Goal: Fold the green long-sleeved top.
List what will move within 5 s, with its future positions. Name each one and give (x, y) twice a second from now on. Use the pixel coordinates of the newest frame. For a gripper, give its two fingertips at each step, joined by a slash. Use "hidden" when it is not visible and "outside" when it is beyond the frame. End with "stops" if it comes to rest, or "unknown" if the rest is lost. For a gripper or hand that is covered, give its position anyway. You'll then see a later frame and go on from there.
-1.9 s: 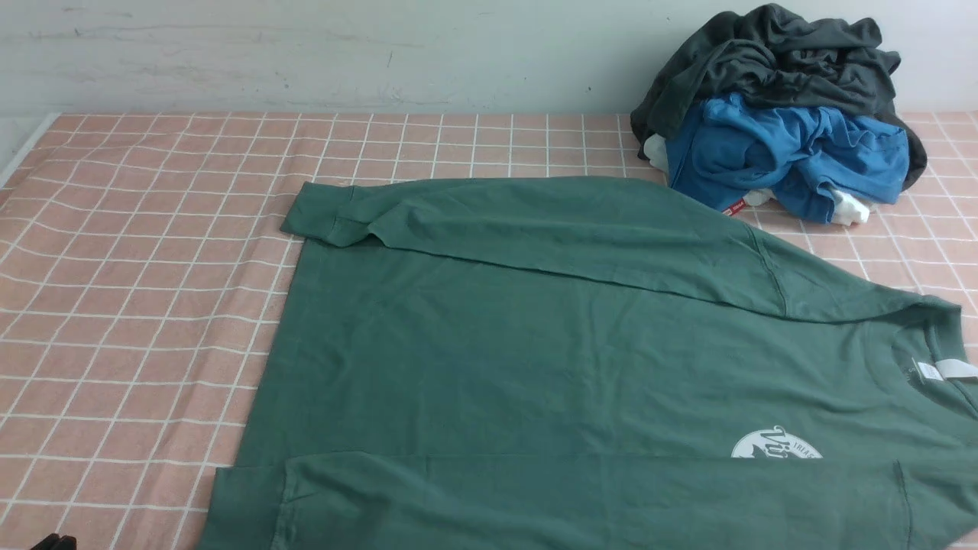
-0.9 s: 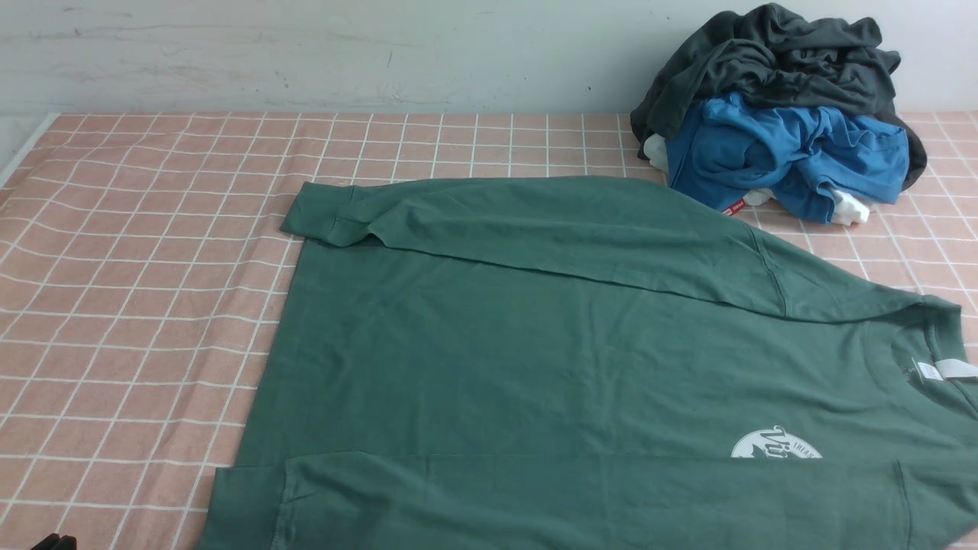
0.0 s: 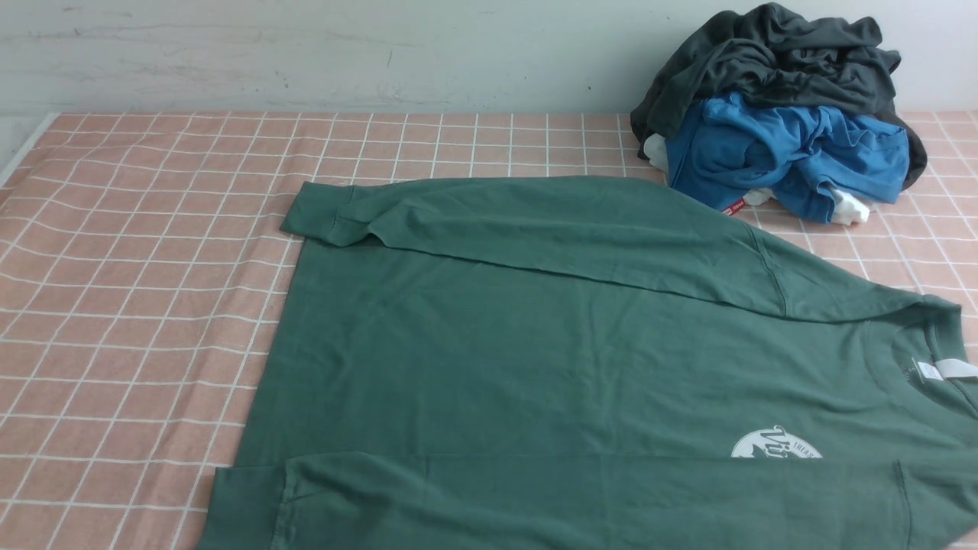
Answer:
robot's left gripper: outside (87, 294)/(87, 294) (215, 465)/(241, 467) (217, 473)/(247, 472) (218, 480)/(238, 480) (232, 350)/(233, 351) (272, 240)/(297, 242) (277, 215)/(303, 212) (272, 197)/(273, 197) (194, 385)/(200, 386) (198, 508)/outside
robot's right gripper: outside outside (904, 533)/(904, 533) (853, 504)/(853, 504) (849, 503)/(849, 503) (849, 497)/(849, 497) (848, 495)/(848, 495) (845, 484)/(845, 484) (846, 487)/(846, 487) (857, 481)/(857, 481) (841, 491)/(841, 491)

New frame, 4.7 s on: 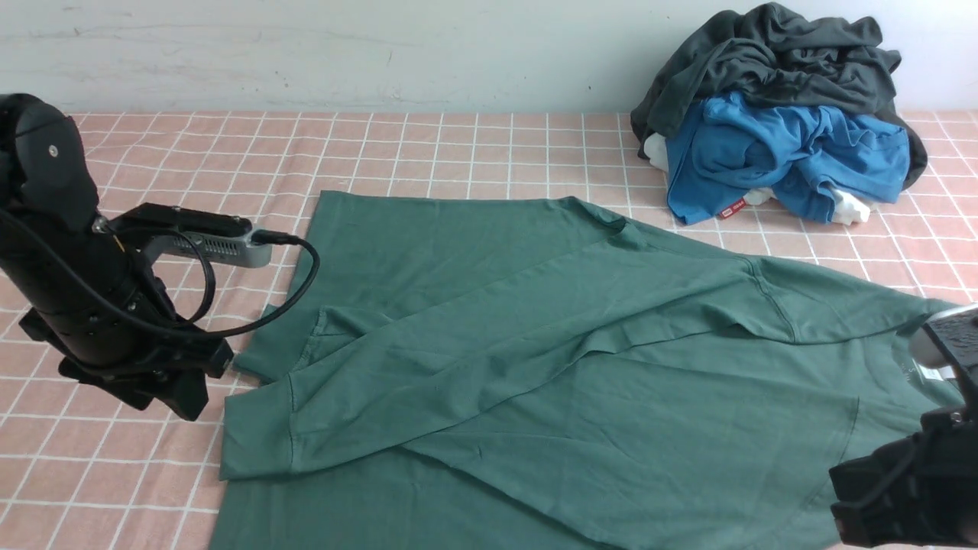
green long-sleeved top: (575, 396) (575, 396) (575, 396) (578, 392) (578, 379) (577, 355) (574, 281) (581, 295) stops
robot's left gripper: (152, 398)/(190, 407) outside outside (188, 537)/(189, 537) (179, 525)/(180, 526) (192, 433)/(193, 434) (272, 160)/(274, 161) (288, 126)/(326, 135) (227, 72)/(228, 72) (231, 242)/(231, 242) (263, 221)/(291, 225)
robot's right gripper: (853, 481)/(853, 481) (828, 495)/(828, 495) (833, 478)/(833, 478) (869, 525)/(873, 475) (886, 525)/(880, 499) (919, 424)/(920, 422) (832, 209)/(833, 207) (807, 222)/(836, 210) (621, 308)/(621, 308) (620, 165)/(624, 164) (668, 205)/(682, 198)

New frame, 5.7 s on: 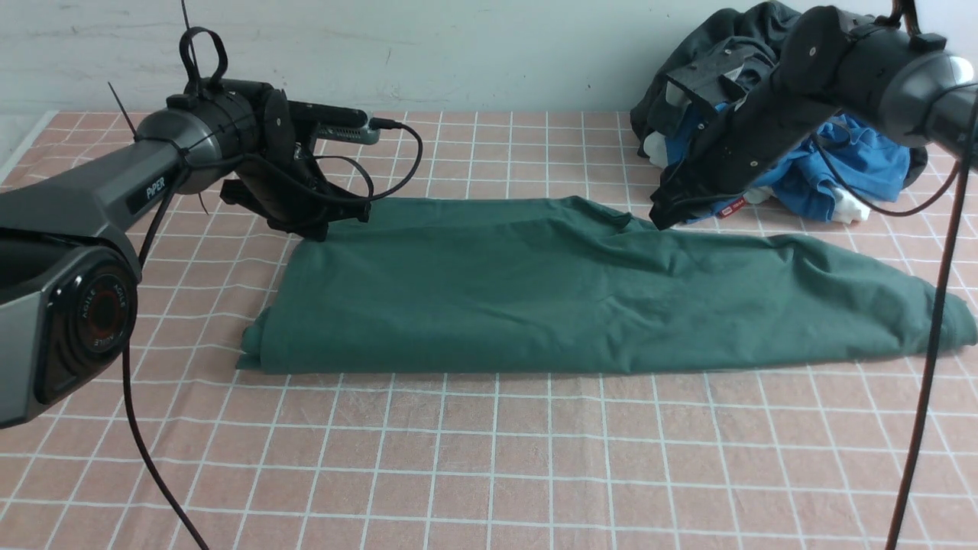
green long-sleeved top: (581, 295) (566, 284) (561, 280) (561, 281) (563, 278) (565, 275) (567, 268) stops
robot's left gripper: (313, 230)/(316, 230) (307, 175)/(310, 175) (282, 180)/(319, 187) (303, 202)/(305, 202) (310, 148)/(310, 148) (308, 174)/(311, 175) (296, 146)/(298, 146) (295, 159)/(314, 163) (297, 184)/(306, 185) (296, 116)/(297, 116) (248, 114)/(249, 114)
robot's right gripper: (659, 221)/(678, 212) (662, 217)/(682, 207) (653, 213)/(674, 204) (653, 213)/(673, 204) (654, 207)/(674, 198) (590, 232)/(609, 215) (606, 208)/(608, 207) (604, 197)/(621, 186) (605, 194)/(629, 179) (654, 159)/(674, 147) (852, 227)/(897, 230)

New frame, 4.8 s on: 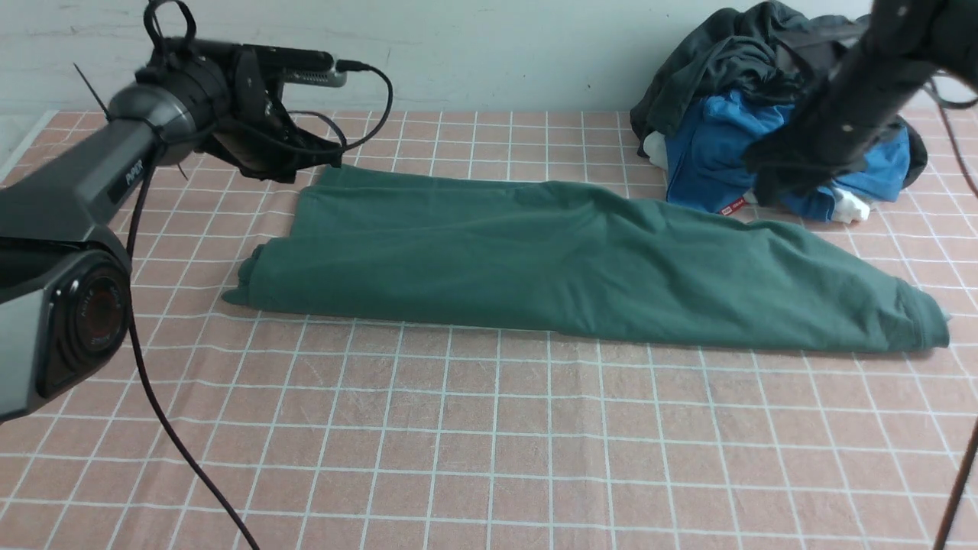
green long-sleeved top: (569, 264) (569, 264) (584, 261) (689, 255) (594, 275) stops
robot's left gripper: (286, 169)/(288, 169) outside (94, 171)/(96, 171) (109, 496)/(111, 496) (141, 480)/(143, 480) (118, 430)/(120, 431) (47, 426)/(50, 427) outside outside stops
robot's right gripper: (764, 199)/(796, 193) (915, 310)/(966, 325) (925, 298)/(933, 299) (883, 86)/(892, 87) (480, 221)/(498, 218) (494, 197)/(530, 185) (439, 255)/(439, 255) outside (924, 223)/(924, 223) (913, 514)/(913, 514) outside

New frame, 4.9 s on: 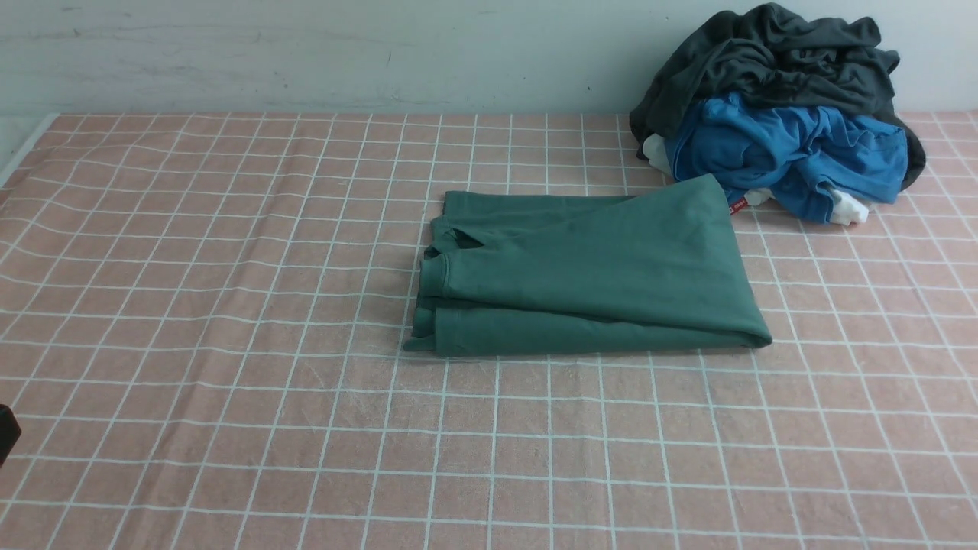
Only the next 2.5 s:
robot's left gripper: outside outside outside (39, 539)/(42, 540) outside outside

